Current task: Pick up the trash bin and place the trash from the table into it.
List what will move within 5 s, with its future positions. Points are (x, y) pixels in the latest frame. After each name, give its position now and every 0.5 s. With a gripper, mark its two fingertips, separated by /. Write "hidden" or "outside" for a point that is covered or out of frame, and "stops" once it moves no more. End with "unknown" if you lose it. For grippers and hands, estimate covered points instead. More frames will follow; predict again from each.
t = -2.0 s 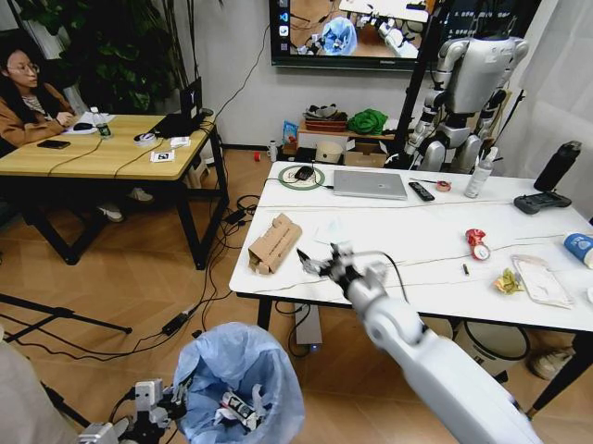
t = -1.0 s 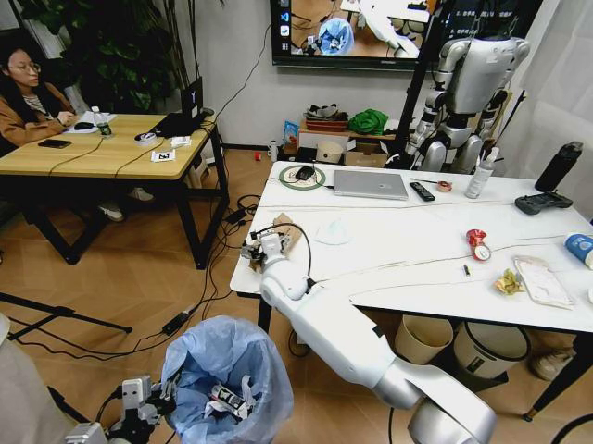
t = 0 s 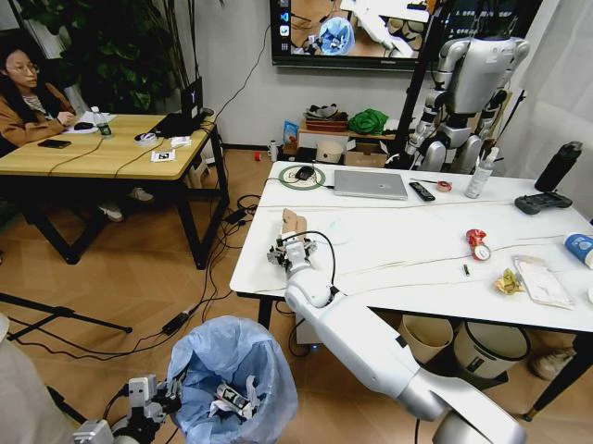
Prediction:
brown cardboard box: (293, 237) (294, 237) (296, 237) (293, 235) (291, 244) (264, 282) (236, 319) (224, 349) (227, 365) (229, 373) (227, 374)
robot's right gripper: (303, 240)/(275, 248) (302, 241)/(275, 248) (298, 243)/(286, 247) (297, 240)/(297, 240) (302, 256)/(302, 256) (260, 334)/(260, 334) (243, 344)/(242, 344) (249, 354)/(243, 361) (267, 326)/(245, 352) (323, 237)/(293, 246) (339, 209)/(313, 212)

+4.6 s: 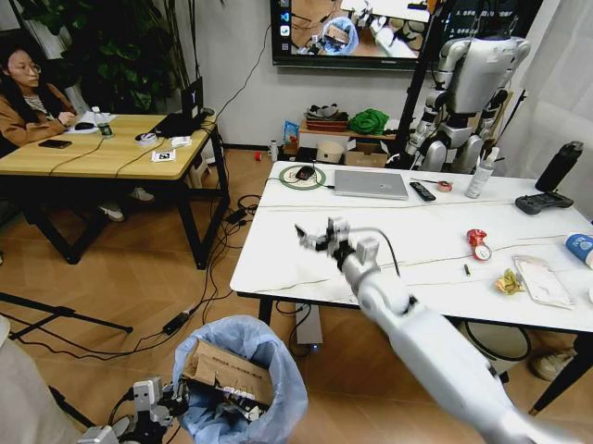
light blue face mask: (333, 232) (332, 233) (331, 233) (329, 229) (325, 217) (309, 224) (250, 301) (239, 344) (243, 341) (251, 358) (257, 367)
robot's right gripper: (327, 223)/(298, 231) (344, 212)/(319, 216) (354, 235)/(331, 238) (340, 238)/(331, 240) (333, 231)/(333, 231) (322, 231)/(322, 231) (263, 320)/(263, 320) (252, 354)/(252, 355) (256, 350)/(250, 361) (273, 336)/(253, 368) (301, 309)/(274, 338)

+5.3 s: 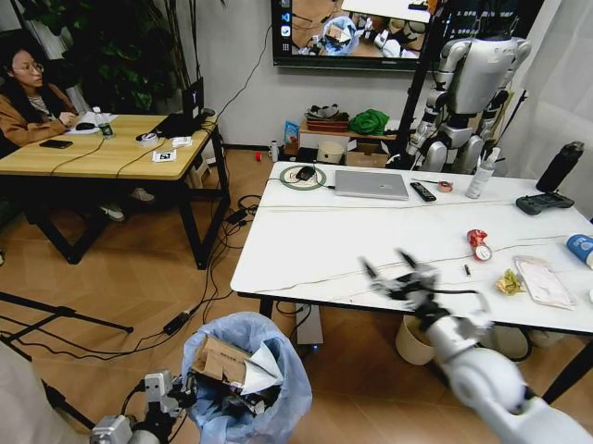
trash bin with blue liner: (246, 381) (243, 385) (243, 391) (245, 390) (247, 392) (249, 392) (251, 393) (253, 394) stops
brown cardboard box: (232, 367) (230, 370) (230, 379) (231, 379) (233, 380) (235, 381) (237, 381) (239, 382) stops
light blue face mask: (260, 370) (258, 374) (257, 385) (258, 384) (260, 385) (262, 386) (265, 387) (267, 388) stops
crumpled yellow wrapper: (509, 282) (509, 282) (509, 282) (509, 282) (509, 282) (502, 283) (490, 283) (476, 284) (460, 284) (443, 285) (430, 285)
small black battery: (466, 270) (466, 270) (466, 270) (466, 270) (466, 270) (460, 270) (448, 270) (436, 271) (422, 271) (406, 271) (395, 271)
crushed red soda can: (478, 244) (478, 244) (478, 244) (478, 244) (478, 244) (473, 245) (462, 245) (450, 246) (437, 246) (423, 246) (411, 246)
robot's left gripper: (198, 360)/(198, 360) (198, 361)/(198, 361) (197, 373)/(197, 373) (199, 373)/(199, 373) (200, 374)/(201, 374) (202, 375)/(202, 375) (206, 376)/(206, 376) (208, 377)/(208, 377) stops
robot's right gripper: (384, 253)/(354, 263) (468, 310)/(434, 307) (477, 344)/(444, 338) (473, 344)/(441, 338) (476, 344)/(445, 337) (479, 345)/(448, 338) (481, 346)/(449, 338) (482, 346)/(451, 338) (480, 346)/(450, 339) (480, 346)/(449, 339) (487, 342)/(453, 336)

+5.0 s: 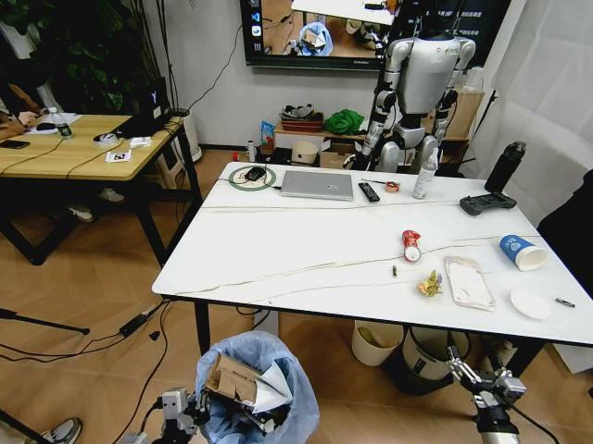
trash bin with blue liner: (258, 394) (249, 395) (245, 395) (244, 394) (244, 393) (244, 393) stops
brown cardboard box: (243, 383) (235, 387) (231, 388) (230, 386) (230, 385) (230, 384) (230, 384) (233, 384) (234, 382) (232, 378) (232, 376)
crumpled yellow wrapper: (430, 285) (431, 285) (432, 285) (431, 284) (431, 284) (427, 283) (422, 281) (422, 281) (397, 271) (319, 285) (255, 343)
robot's left gripper: (211, 378)/(211, 378) (204, 384)/(204, 384) (194, 379)/(194, 379) (196, 378)/(197, 378) (196, 380)/(196, 380) (195, 381)/(195, 381) (196, 380)/(196, 380) (200, 378)/(200, 378) (201, 376)/(201, 376) (200, 374)/(200, 374) (200, 371)/(200, 371)
robot's right gripper: (487, 342)/(453, 336) (488, 278)/(454, 274) (450, 274)/(418, 267) (444, 296)/(414, 285) (444, 290)/(418, 279) (433, 286)/(422, 282) (428, 286)/(428, 286) (432, 288)/(432, 288) (414, 275)/(414, 275) (338, 283)/(338, 283) (272, 348)/(271, 348)

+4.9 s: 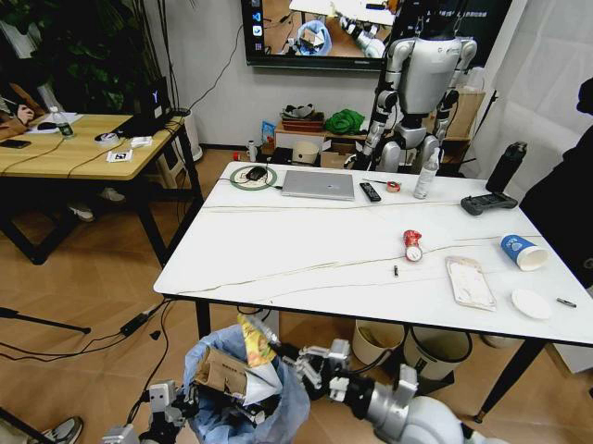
light blue face mask: (262, 381) (264, 381) (267, 382) (271, 383) (274, 384) (273, 383) stops
crumpled yellow wrapper: (257, 340) (251, 355) (250, 365) (255, 369) stops
small black battery: (396, 271) (396, 271) (396, 271) (396, 271) (396, 271) (396, 271) (395, 271) (392, 271) (389, 271) (372, 250) (283, 312)
robot's left gripper: (200, 372)/(200, 372) (204, 371)/(204, 371) (204, 371)/(204, 371) (205, 373)/(206, 373) (211, 376)/(211, 376) (210, 374)/(210, 374) (209, 375)/(209, 375) (209, 375)/(209, 375) (209, 374)/(209, 374) stops
robot's right gripper: (279, 340)/(279, 340) (260, 351)/(260, 351) (264, 367)/(262, 369) (275, 345)/(263, 366) (378, 255)/(349, 263) (406, 263)/(377, 264) (406, 271)/(378, 272) (398, 275)/(383, 276) (392, 279)/(391, 279) (375, 256)/(375, 256) (291, 318)/(290, 318)

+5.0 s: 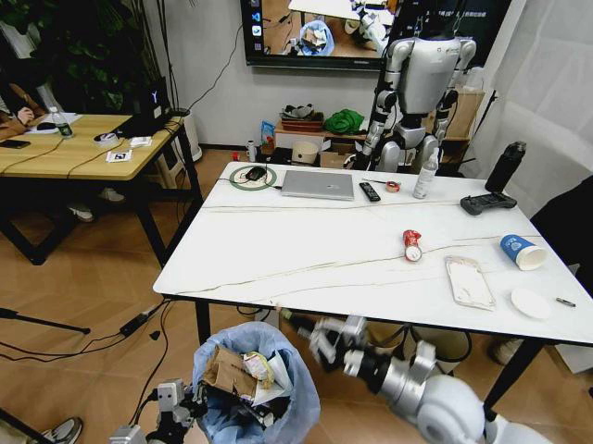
trash bin with blue liner: (257, 388) (262, 388) (266, 389) (269, 389) (271, 390) (270, 388) (267, 386) stops
brown cardboard box: (239, 376) (244, 377) (247, 377) (250, 377) (251, 378) (249, 376) (246, 373) (245, 372) stops
light blue face mask: (272, 379) (277, 383) (282, 382) (286, 381) (289, 383) (287, 380) (284, 376) (283, 375) stops
crumpled yellow wrapper: (258, 368) (264, 372) (271, 373) (278, 373) (281, 375) (279, 373) (277, 370) stops
small black battery: (283, 312) (259, 345) hidden hidden hidden hidden hidden hidden hidden hidden hidden
crushed red soda can: (412, 246) (412, 246) (412, 246) (412, 246) (412, 246) (412, 246) (412, 246) (412, 245) (413, 244) (400, 248) (334, 274)
robot's left gripper: (209, 369)/(209, 369) (214, 371)/(214, 371) (217, 368)/(217, 368) (220, 370)/(221, 370) (224, 370)/(224, 370) (222, 368)/(222, 368) (218, 367)/(218, 367) (217, 366)/(217, 366) stops
robot's right gripper: (291, 318)/(290, 318) (267, 353)/(267, 353) (279, 345)/(270, 358) (323, 277)/(298, 297) (422, 247)/(391, 246) (426, 253)/(398, 249) (422, 247)/(394, 245) (427, 251)/(400, 249) (423, 255)/(410, 254) (424, 250)/(411, 249) (372, 245)/(360, 248)

